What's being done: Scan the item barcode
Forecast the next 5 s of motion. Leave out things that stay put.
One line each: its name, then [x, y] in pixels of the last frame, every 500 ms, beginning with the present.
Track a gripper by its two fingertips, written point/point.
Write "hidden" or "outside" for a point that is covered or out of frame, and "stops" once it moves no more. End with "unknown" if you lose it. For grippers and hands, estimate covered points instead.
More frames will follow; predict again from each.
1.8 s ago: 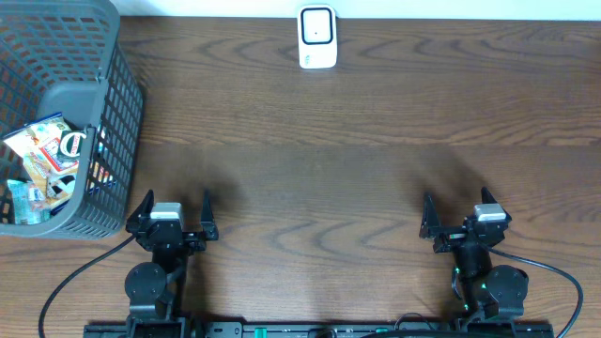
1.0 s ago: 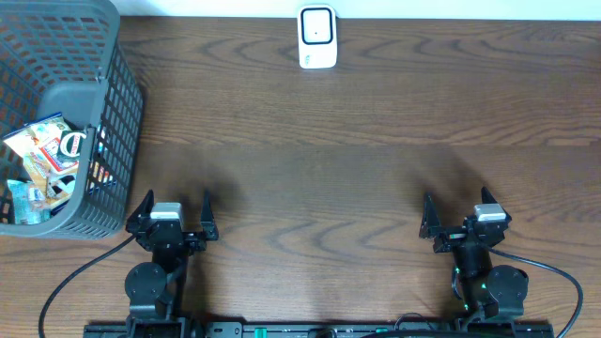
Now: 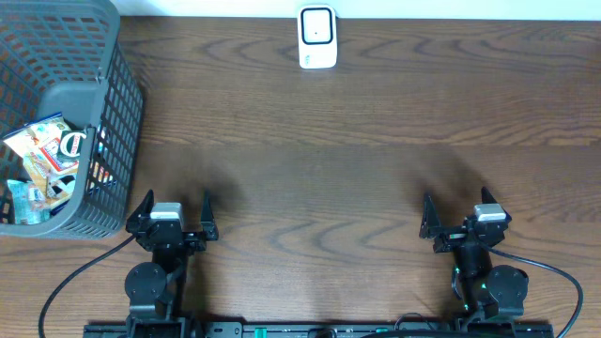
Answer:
robot's left gripper: [154, 192]/[205, 193] [154, 192]/[205, 193] [154, 192]/[205, 193] [187, 192]/[226, 195] [199, 181]/[231, 196] [187, 159]/[228, 170] [164, 94]/[218, 96] [43, 57]/[87, 24] outside/[11, 69] outside/[36, 131] [29, 188]/[62, 151]

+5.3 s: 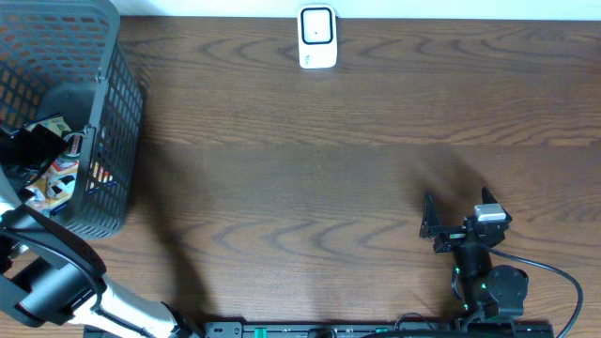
yellow snack bag with blue edges: [53, 161] [53, 161] [53, 161] [53, 162] [52, 169] [52, 177] stops
green box with white ring logo: [74, 145] [74, 145] [74, 145] [75, 144] [81, 143] [86, 141] [86, 141] [86, 141] [88, 139] stops
robot's left gripper: [34, 191]/[66, 154] [32, 202]/[62, 163] [47, 197]/[70, 162] [67, 197]/[82, 172] [73, 182]/[74, 180] [15, 134]/[15, 132] [7, 168]/[24, 125] [35, 201]/[58, 158] [45, 200]/[62, 173] [47, 182]/[50, 176] [38, 169]/[39, 167]

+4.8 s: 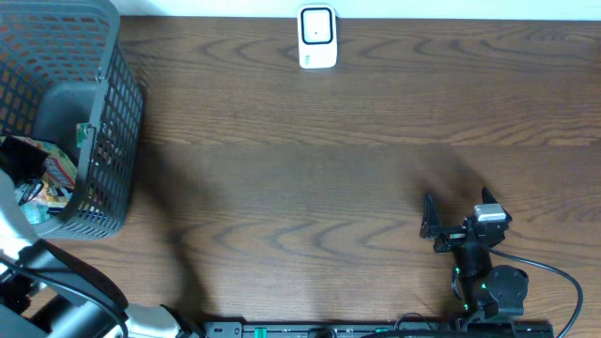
yellow snack bag with blue edges: [49, 174] [53, 174] [53, 173] [53, 167] [54, 163] [54, 158] [59, 158] [59, 158] [59, 158] [59, 158] [62, 150]
green box with white ring logo: [91, 137] [91, 137] [92, 136] [94, 133] [97, 131] [99, 124] [99, 124] [99, 124] [99, 124] [99, 124] [110, 115]
robot's left gripper: [35, 172]/[36, 171] [35, 168]/[41, 156] [36, 202]/[60, 163] [63, 200]/[76, 178] [70, 180]/[83, 156] [73, 165]/[74, 164] [13, 121]/[14, 119] [32, 174]/[52, 141] [37, 175]/[71, 142] [37, 169]/[72, 138] [71, 147]/[86, 135]

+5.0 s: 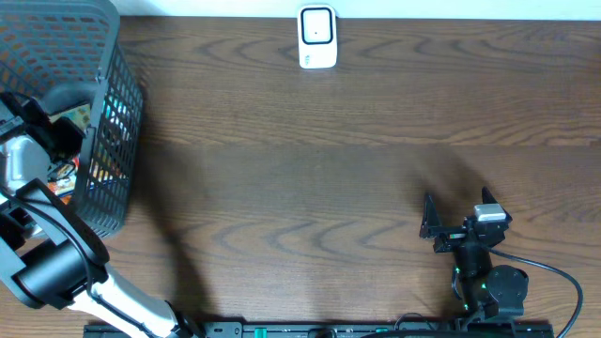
yellow snack bag with blue edges: [62, 150] [73, 149] [75, 148] [44, 120] [33, 64] [129, 74] [248, 101] [368, 129] stops
green box with white ring logo: [110, 115] [124, 115] stops
robot's left gripper: [71, 147]/[86, 135] [86, 156]/[109, 135] [98, 157]/[99, 155] [30, 112]/[32, 110] outside [214, 19]/[216, 18] [334, 92]/[337, 91] [348, 98]/[373, 97] [131, 26]/[162, 15] [5, 158]/[26, 130] [45, 203]/[59, 168]

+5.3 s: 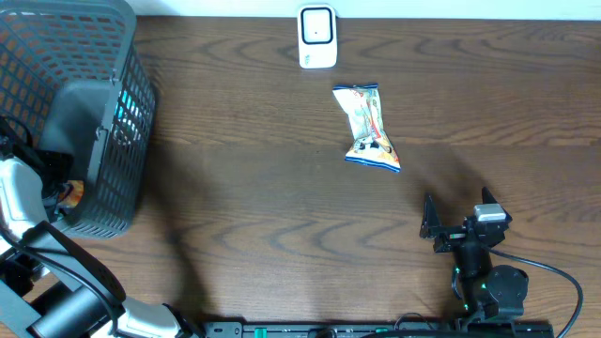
small orange packet: [62, 192] [65, 192] [69, 189] [55, 148] [26, 66] [251, 55] hidden hidden [327, 117] stops
robot's left gripper: [49, 212]/[62, 173] [57, 207]/[69, 169] [57, 194]/[64, 177] [51, 152]/[53, 148] [18, 65]/[19, 61] [254, 55]/[258, 54] [307, 114]/[329, 115] [271, 66]/[298, 68] [14, 64]/[52, 38] [5, 180]/[30, 148] [11, 206]/[49, 186]

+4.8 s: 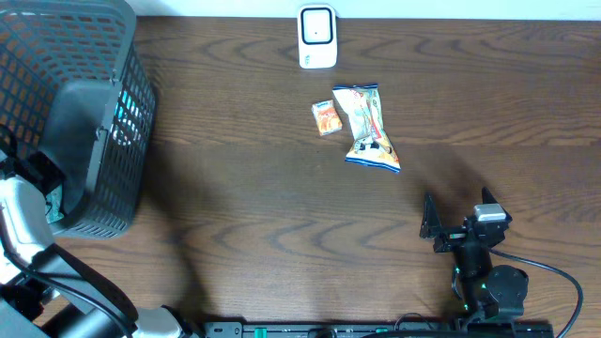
teal packet: [39, 199] [39, 199] hidden hidden hidden [278, 73] [286, 83] [298, 99] [307, 105] stops
robot's left gripper: [11, 202]/[46, 177] [24, 210]/[63, 194] [41, 207]/[63, 200] [27, 186]/[30, 184] outside [234, 50]/[237, 49] [284, 85]/[307, 82] [235, 67]/[264, 65] [44, 10]/outside outside/[39, 37] [36, 93]/[72, 68]

